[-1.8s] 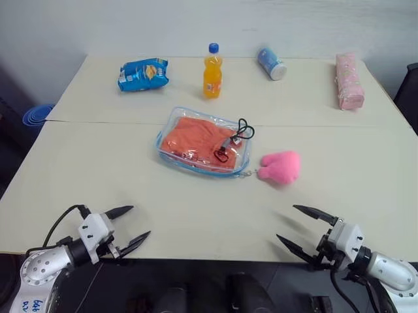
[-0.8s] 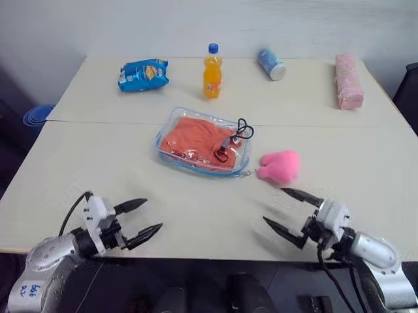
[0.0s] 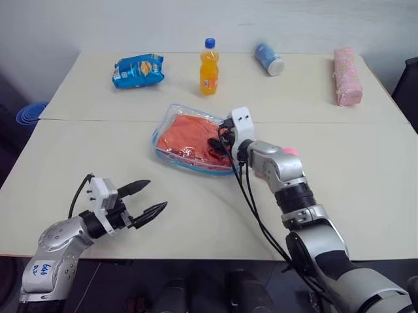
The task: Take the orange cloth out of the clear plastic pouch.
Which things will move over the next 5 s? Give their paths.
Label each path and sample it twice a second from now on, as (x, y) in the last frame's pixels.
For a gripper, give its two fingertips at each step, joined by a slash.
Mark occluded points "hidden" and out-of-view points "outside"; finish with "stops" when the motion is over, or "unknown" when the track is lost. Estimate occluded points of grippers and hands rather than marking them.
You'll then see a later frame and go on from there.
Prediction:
clear plastic pouch with blue trim: (204, 142) (204, 142) (204, 142) (204, 142) (204, 142) (210, 146) (218, 150) (227, 162) (225, 166) stops
orange cloth: (201, 143) (201, 143) (201, 143) (201, 143) (201, 143) (207, 147) (216, 152) (224, 164) (221, 168) stops
pink plush keychain: (280, 167) (280, 167) (280, 167) (280, 167) (280, 167) (284, 168) (289, 168) (298, 171) (295, 171) (296, 173) (298, 175)
black cord with grey clip: (229, 138) (298, 116) (354, 156) (367, 169) (372, 173) stops
left gripper: (151, 181)/(168, 202) (164, 176)/(180, 200) (186, 167)/(200, 195) (146, 173)/(160, 195) (147, 144)/(158, 170) (164, 149)/(170, 168) (181, 165)/(184, 174) (194, 184)/(196, 191) (193, 184)/(199, 206) (188, 185)/(194, 215) (181, 186)/(185, 218)
right gripper: (209, 139)/(208, 143) (290, 106)/(288, 110) (345, 150)/(344, 154) (363, 180)/(350, 202) (295, 191)/(281, 223) (283, 187)/(265, 220) (290, 180)/(267, 214) (302, 182)/(277, 215) (316, 182)/(293, 208) (313, 177)/(299, 193) (298, 170)/(298, 173)

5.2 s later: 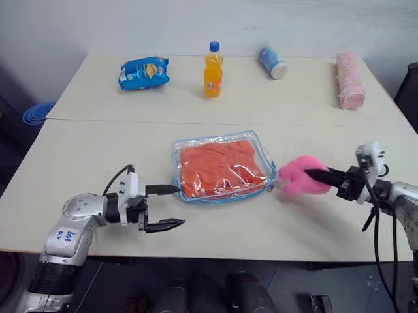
clear plastic pouch with blue trim: (223, 168) (223, 168) (221, 170) (221, 170) (221, 169) (216, 163) (216, 157) (222, 157) (227, 157) (239, 163) (241, 167)
orange cloth: (220, 170) (220, 170) (219, 171) (219, 171) (218, 170) (215, 165) (214, 158) (219, 158) (225, 157) (236, 164) (238, 168)
pink plush keychain: (304, 176) (272, 205) (259, 218) (275, 223) (278, 223) (277, 221) (269, 214) (236, 203) (204, 192) (161, 164) (144, 168)
left gripper: (181, 189)/(186, 220) (186, 190)/(192, 220) (186, 188)/(192, 219) (180, 190)/(186, 220) (180, 190)/(187, 221) (205, 192)/(208, 225) (255, 200)/(250, 233) (226, 194)/(223, 216) (196, 188)/(196, 200) (157, 169)/(157, 174) (142, 171)/(143, 178)
right gripper: (304, 170)/(306, 172) (283, 196)/(274, 207) (265, 203)/(259, 232) (295, 175)/(290, 207) (273, 169)/(274, 196) (258, 175)/(260, 181) (255, 171)/(257, 176) (259, 176)/(260, 180) (263, 180)/(264, 184) (275, 193)/(276, 197) (281, 194)/(281, 198)

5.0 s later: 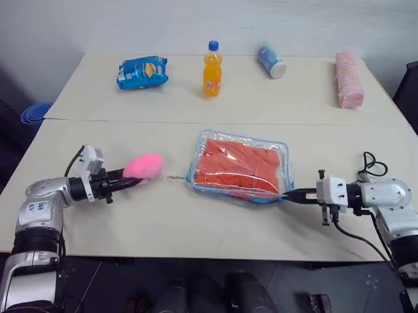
clear plastic pouch with blue trim: (241, 167) (246, 169) (246, 168) (247, 167) (246, 163) (246, 159) (244, 158) (244, 157) (245, 158) (243, 158) (240, 163)
orange cloth: (238, 168) (242, 170) (242, 170) (242, 169) (241, 165) (241, 161) (239, 159) (237, 157) (251, 182) (274, 199) (305, 202)
pink plush keychain: (144, 168) (163, 182) (163, 181) (166, 179) (170, 179) (174, 179) (175, 179) (175, 179) (175, 179) (174, 179) (169, 179)
left gripper: (142, 171)/(143, 178) (140, 149)/(146, 181) (191, 166)/(191, 185) (223, 176)/(221, 181) (227, 171)/(226, 176) (231, 166)/(231, 170) (233, 165)/(233, 169) (234, 166)/(234, 170) (234, 165)/(234, 169) (228, 164)/(228, 167) (219, 169)/(220, 173)
right gripper: (281, 194)/(281, 198) (306, 190)/(298, 228) (290, 204)/(280, 240) (278, 210)/(267, 243) (265, 196)/(255, 220) (252, 182)/(242, 197) (243, 173)/(235, 184) (240, 170)/(238, 176) (250, 193)/(246, 198) (302, 206)/(299, 212) (335, 204)/(332, 211)

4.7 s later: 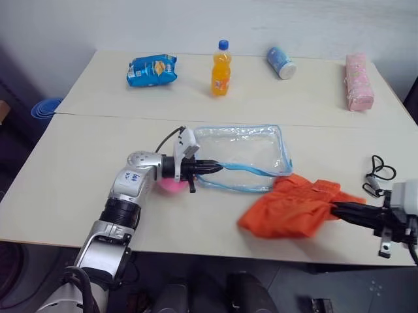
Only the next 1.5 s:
clear plastic pouch with blue trim: (242, 158) (238, 165) (235, 172) (230, 177)
orange cloth: (296, 207) (312, 199) (327, 190) (332, 188)
pink plush keychain: (172, 179) (166, 179) (159, 180) (153, 179)
black cord with grey clip: (374, 174) (377, 172) (381, 171) (383, 170)
left gripper: (223, 165)/(223, 168) (217, 172)/(218, 176) (212, 179)/(213, 183) (204, 186)/(205, 194)
right gripper: (332, 204)/(330, 211) (337, 205)/(334, 211) (342, 205)/(338, 211) (346, 206)/(338, 215)

